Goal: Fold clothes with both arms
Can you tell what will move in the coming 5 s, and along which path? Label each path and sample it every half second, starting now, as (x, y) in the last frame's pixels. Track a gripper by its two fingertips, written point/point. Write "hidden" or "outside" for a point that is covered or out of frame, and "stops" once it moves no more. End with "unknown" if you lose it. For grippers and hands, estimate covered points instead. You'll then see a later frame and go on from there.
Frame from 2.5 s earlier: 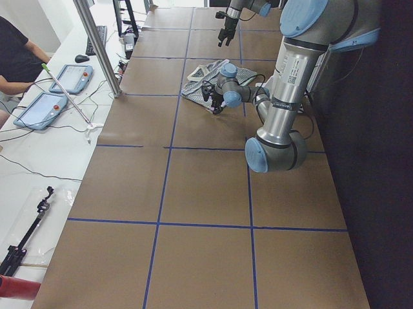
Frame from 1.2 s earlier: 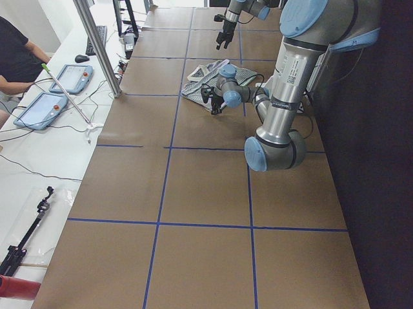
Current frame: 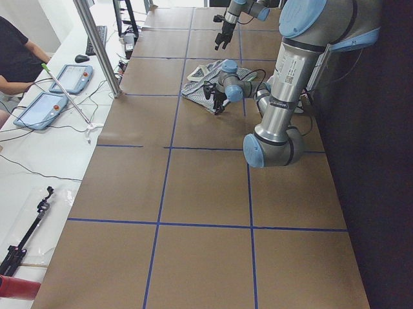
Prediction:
striped shirt: (214, 84) (209, 89) (205, 94) (200, 99) (194, 101) (190, 102) stops
robot's left gripper: (216, 115)/(215, 110) (214, 114)/(214, 113) (197, 115)/(197, 114) (161, 113)/(161, 113) (146, 110)/(146, 108) (159, 109)/(160, 102) (162, 110)/(163, 103) stops
robot's right gripper: (216, 52)/(223, 51) (216, 52)/(223, 51) (216, 52)/(223, 51) (216, 52)/(223, 51) (215, 54)/(222, 54) (216, 72)/(222, 69) (221, 90)/(223, 82) (221, 99)/(221, 89) (221, 96)/(220, 86) (221, 89)/(220, 79) (220, 82)/(218, 73)

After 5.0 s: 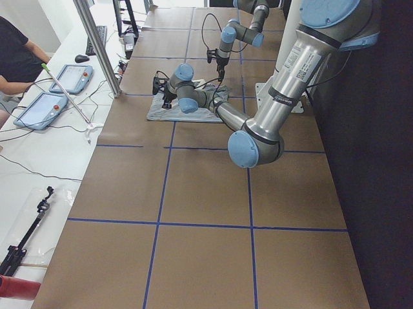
robot's right gripper: (220, 82)/(218, 73) (216, 86)/(214, 77) (215, 92)/(213, 84) (215, 92)/(214, 88) (216, 89)/(216, 89) (218, 85)/(218, 85) (216, 84)/(215, 83) (214, 88)/(212, 83) (217, 93)/(215, 88) (216, 91)/(216, 91) (215, 87)/(215, 87)

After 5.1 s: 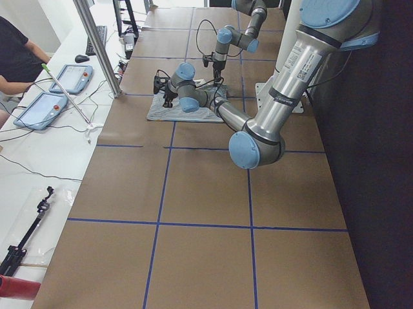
robot's left gripper: (165, 107)/(165, 99) (165, 107)/(165, 99) (165, 107)/(165, 100) (165, 107)/(165, 99) (165, 106)/(165, 99) (165, 106)/(165, 98) (165, 105)/(165, 98) (165, 105)/(165, 97) (165, 104)/(165, 97) (173, 104)/(172, 97) (202, 110)/(199, 102)

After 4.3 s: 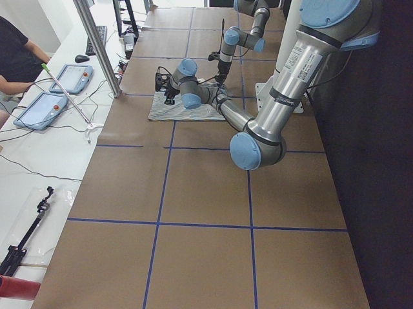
striped shirt: (190, 101) (190, 101) (190, 101) (190, 101) (190, 101) (190, 101) (191, 101) (195, 99) (200, 97) (203, 95) (197, 96)
robot's left gripper: (167, 104)/(167, 96) (189, 108)/(186, 99) (219, 113)/(215, 105) (229, 118)/(224, 111) (230, 121)/(226, 114) (231, 122)/(227, 115) (232, 122)/(229, 118) (231, 119)/(231, 119) (233, 107)/(233, 107) (235, 88)/(235, 88) (211, 88)/(211, 88)
robot's right gripper: (219, 87)/(220, 87) (220, 85)/(221, 85) (221, 85)/(221, 84) (221, 85)/(222, 84) (221, 85)/(222, 85) (221, 85)/(222, 85) (222, 85)/(222, 85) (221, 85)/(222, 84) (227, 81)/(227, 81) (230, 67)/(230, 67) (206, 66)/(206, 66)

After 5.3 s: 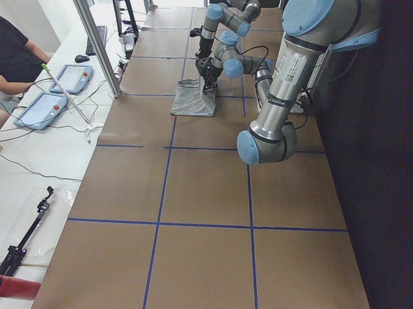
striped shirt: (194, 96) (191, 96) (187, 95) stops
robot's left gripper: (200, 91)/(199, 91) (175, 100)/(175, 100) (159, 107)/(159, 101) (165, 102)/(166, 90) (159, 120)/(165, 107) (142, 168)/(155, 154) (141, 197)/(155, 178) (157, 213)/(169, 191) (164, 218)/(175, 196) (165, 223)/(176, 202) (168, 221)/(179, 199)
robot's right gripper: (197, 69)/(197, 69) (181, 76)/(181, 75) (166, 76)/(170, 74) (161, 69)/(169, 64) (169, 49)/(174, 44) (180, 24)/(182, 19) (194, 11)/(194, 7) (198, 5)/outside (199, 5)/outside (199, 6)/(200, 1) (200, 8)/(201, 3)

